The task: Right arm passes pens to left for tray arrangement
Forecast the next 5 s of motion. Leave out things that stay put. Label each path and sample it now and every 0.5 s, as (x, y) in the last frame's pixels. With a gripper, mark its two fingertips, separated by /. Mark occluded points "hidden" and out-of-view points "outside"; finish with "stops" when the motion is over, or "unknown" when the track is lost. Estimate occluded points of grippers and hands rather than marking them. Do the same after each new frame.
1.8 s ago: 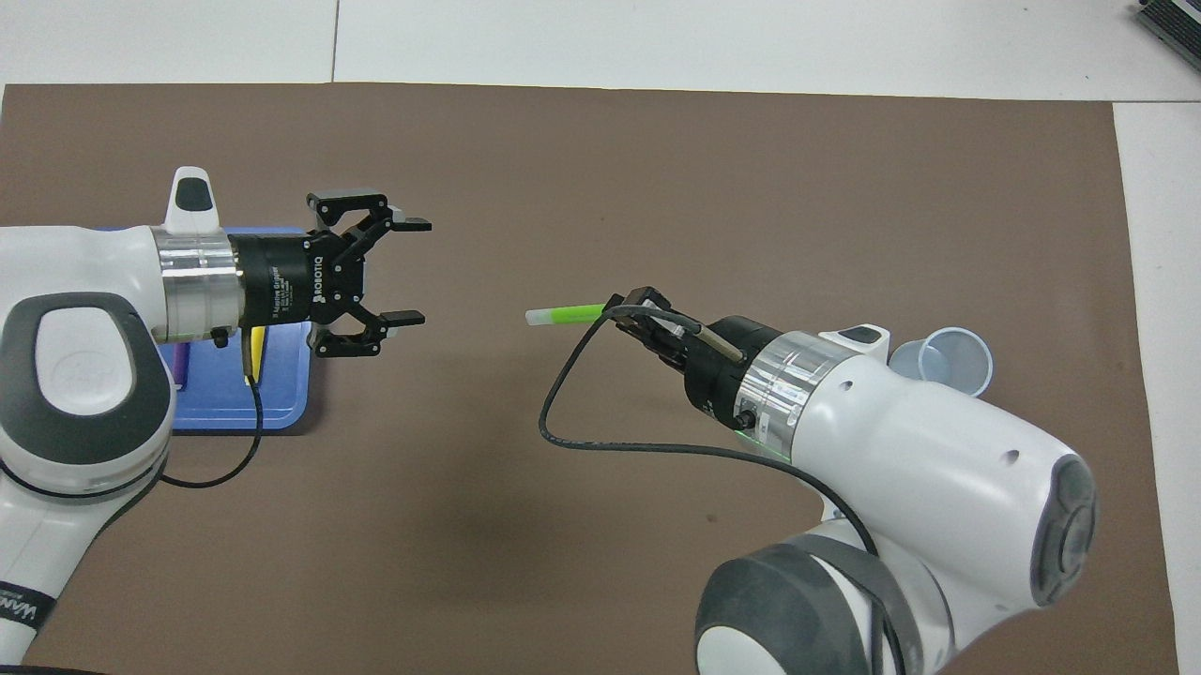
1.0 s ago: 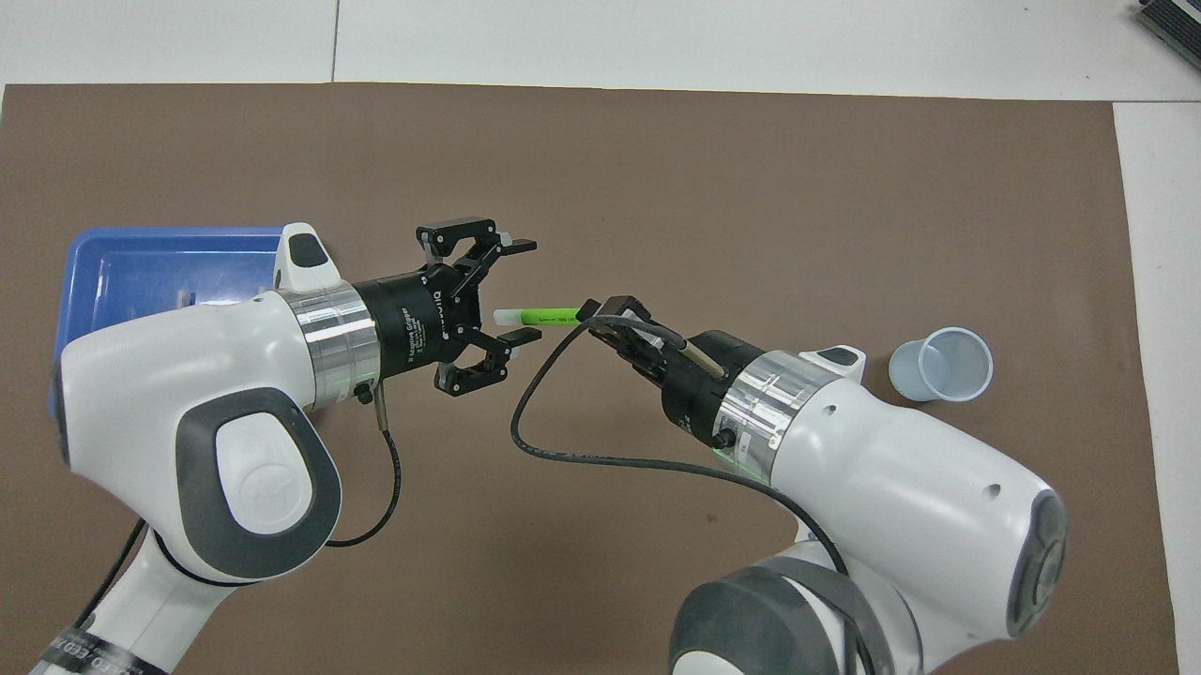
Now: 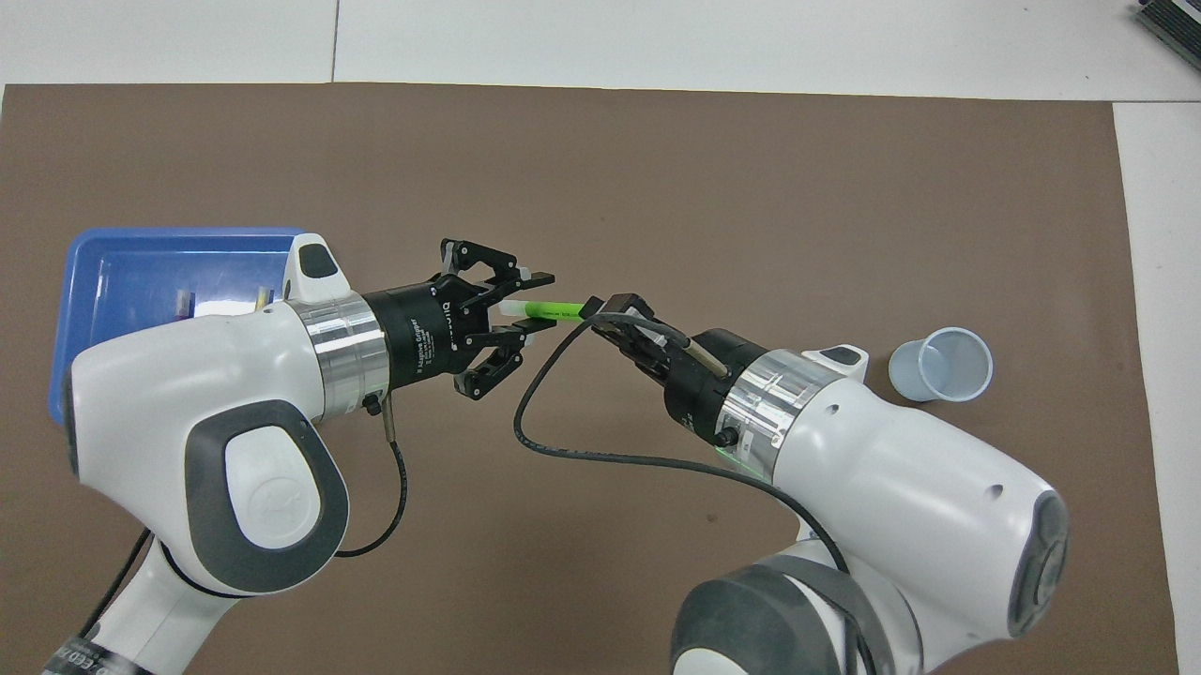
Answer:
green pen: (555, 309) (557, 306) (554, 305) (520, 304) (407, 347) (283, 398) (183, 401) (141, 388) (115, 370) (122, 358) (113, 353)
robot's left gripper: (546, 274)/(548, 313) (547, 287)/(548, 304) (546, 288)/(548, 305) (513, 282)/(514, 299) (399, 328)/(393, 341) (283, 371)/(271, 377) (196, 379)/(184, 381) (153, 372)/(140, 371) (123, 355)/(110, 355) (128, 344)/(116, 344) (119, 338)/(107, 338)
robot's right gripper: (599, 321)/(589, 311) (597, 320)/(588, 310) (596, 333)/(580, 317) (669, 391)/(606, 353) (809, 421)/(730, 411) (900, 424)/(818, 424) (933, 407)/(850, 409) (971, 353)/(891, 365) (988, 348)/(902, 370) (1042, 316)/(948, 339) (1042, 309)/(951, 335)

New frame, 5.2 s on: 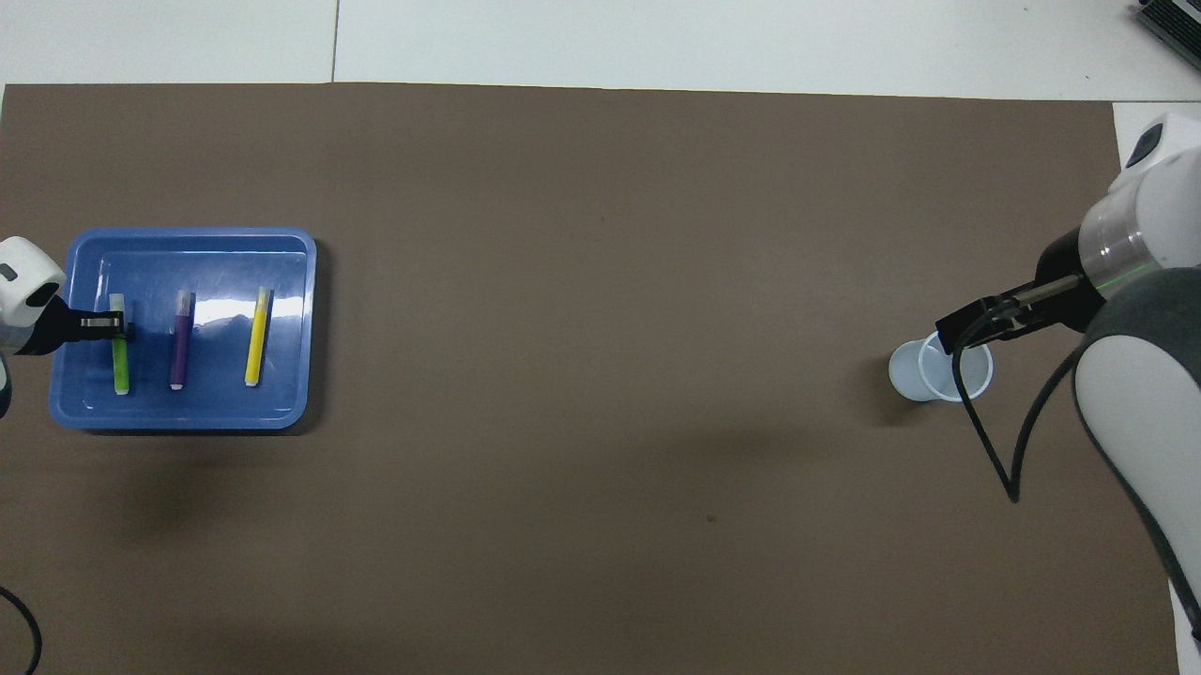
robot's left gripper: (124, 328)/(112, 329) (132, 321)/(113, 322) (151, 314)/(85, 319) (139, 299)/(72, 303) (130, 263)/(60, 270) (129, 217)/(53, 230) (149, 209)/(65, 222) (131, 234)/(32, 245) (120, 287)/(6, 291) (104, 319)/outside (107, 326)/outside
robot's right gripper: (1039, 317)/(947, 343) (1038, 320)/(947, 345) (1020, 324)/(930, 351) (1034, 328)/(943, 354) (1042, 319)/(950, 344) (1077, 332)/(983, 353) (1118, 332)/(1023, 352) (1135, 333)/(1040, 350) stops

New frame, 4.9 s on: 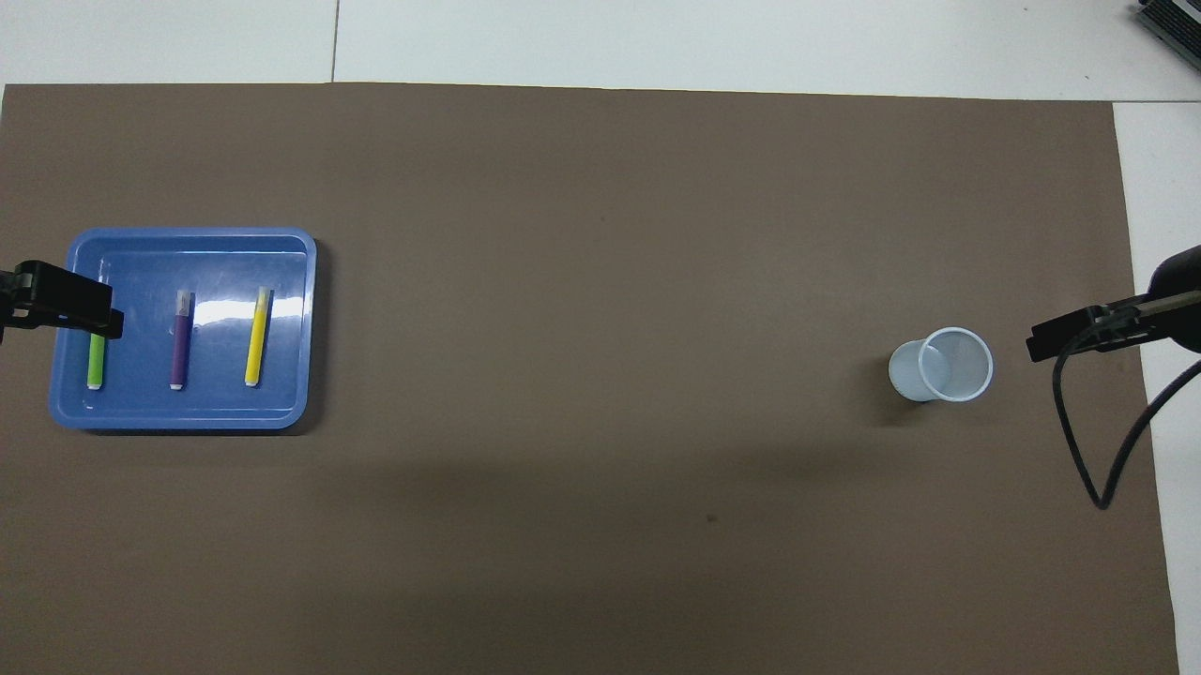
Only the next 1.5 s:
robot's left gripper: (110, 325)/outside (120, 336)/(9, 343) stops

